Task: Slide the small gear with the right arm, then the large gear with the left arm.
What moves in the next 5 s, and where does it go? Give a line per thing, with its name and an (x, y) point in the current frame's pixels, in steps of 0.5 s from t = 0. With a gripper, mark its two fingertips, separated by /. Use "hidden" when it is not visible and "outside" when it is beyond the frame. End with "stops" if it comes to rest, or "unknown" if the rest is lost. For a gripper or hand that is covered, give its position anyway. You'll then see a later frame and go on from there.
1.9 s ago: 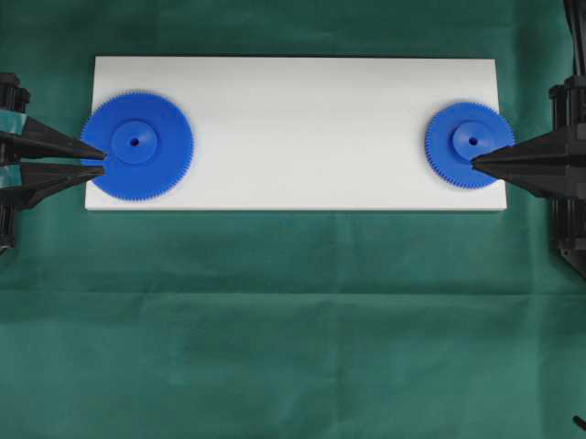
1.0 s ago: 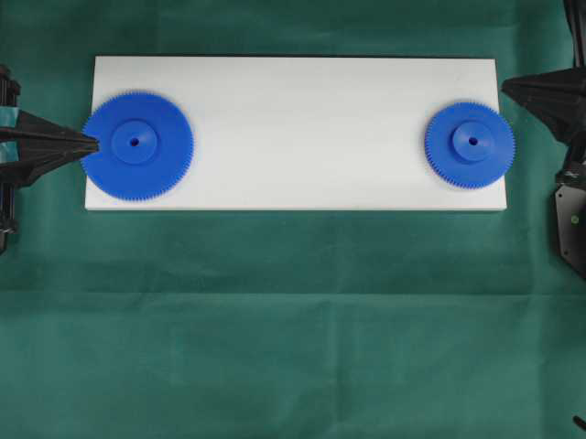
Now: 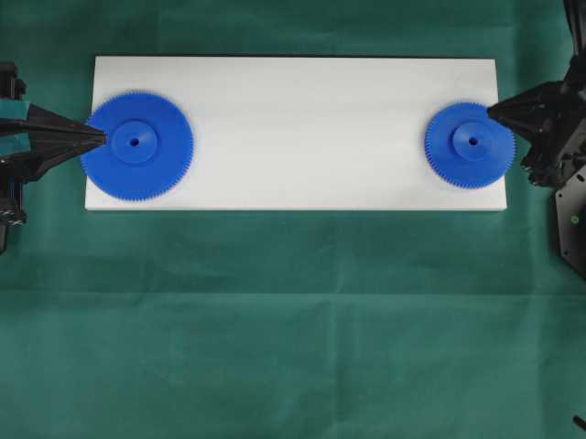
small blue gear: (470, 145) (470, 145) (470, 145) (470, 145) (465, 142) (421, 145) (323, 145) (241, 148) (224, 150) (224, 150) (254, 148)
large blue gear: (136, 145) (136, 145) (136, 145) (136, 145) (136, 145) (136, 145) (136, 145) (126, 146) stops
robot's right gripper: (487, 125)/(502, 102) (478, 143)/(494, 123) (472, 145)/(488, 125) (468, 147)/(485, 128) (464, 148)/(480, 128) (435, 159)/(450, 139) (321, 157)/(332, 133) (230, 161)/(239, 135) (223, 161)/(232, 135) stops

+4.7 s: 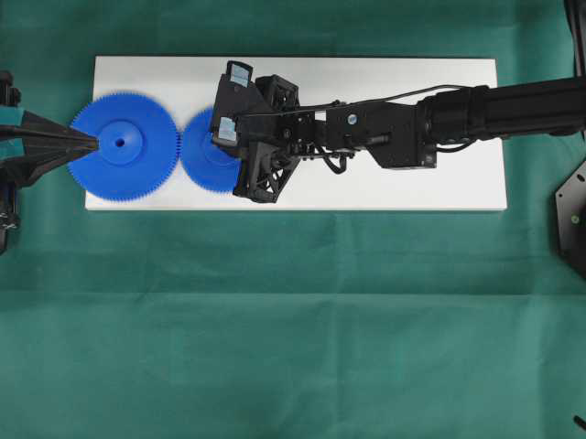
small blue gear: (224, 150) (280, 145) (337, 141) (385, 137) (421, 136) (456, 134) (468, 134) (472, 134) stops
robot's left gripper: (86, 138)/(86, 138) (86, 137)/(86, 137) (86, 137)/(86, 138) (88, 138)/(88, 138) (100, 138)/(100, 138) (101, 138)/(101, 138) (101, 132)/(101, 132) (102, 126)/(102, 126) (113, 120)/(113, 120) (105, 111)/(105, 111) (113, 121)/(113, 121)
robot's right gripper: (221, 161)/(231, 135) (227, 158)/(237, 132) (325, 146)/(340, 125) (401, 156)/(419, 138) (452, 152)/(475, 139) (465, 144)/(489, 131) (469, 112)/(492, 97) (462, 90)/(480, 66) (450, 120)/(459, 92) (455, 130)/(463, 101) (455, 132)/(463, 103)

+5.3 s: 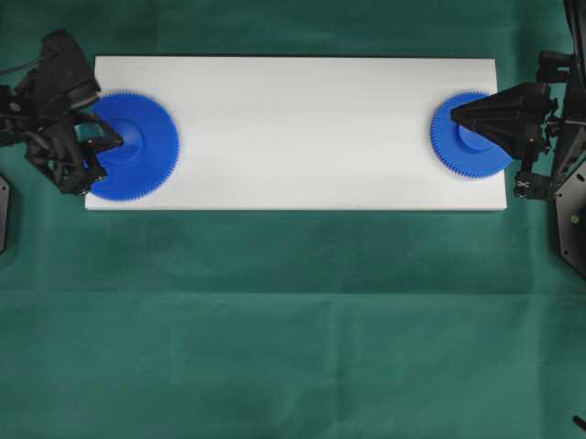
small blue gear: (475, 134) (475, 134) (475, 134) (475, 134) (475, 134) (475, 134) (479, 135) (496, 136) stops
large blue gear: (123, 146) (123, 146) (123, 146) (118, 147) (140, 140) (244, 119) (345, 126) (398, 138) (383, 137) (342, 134) (270, 127)
robot's left gripper: (127, 132)/(127, 132) (132, 133)/(132, 134) (125, 132)/(125, 132) (115, 131)/(115, 131) (134, 130)/(134, 130) (254, 112)/(254, 112) (364, 126)/(364, 126) (414, 138)/(414, 138) (411, 139)/(411, 139) (370, 137)/(370, 137) (267, 120)/(267, 120)
robot's right gripper: (456, 133)/(463, 104) (456, 136)/(464, 107) (456, 136)/(463, 108) (455, 137)/(462, 109) (455, 138)/(462, 109) (453, 139)/(461, 111) (454, 139)/(461, 111) (456, 143)/(463, 115) stops

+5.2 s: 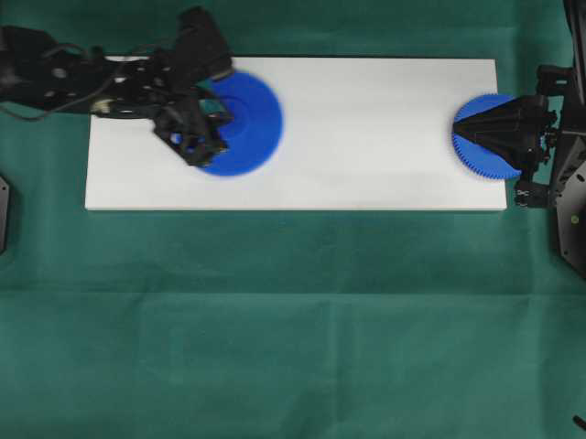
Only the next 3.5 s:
large blue gear: (227, 123) (161, 127) (139, 128) stops
robot's left gripper: (226, 120)/(226, 120) (149, 122)/(149, 122) (139, 119)/(139, 119) (142, 113)/(142, 113) (148, 98)/(148, 98) (127, 90)/(127, 90) (121, 98)/(121, 98) (125, 115)/(125, 115)

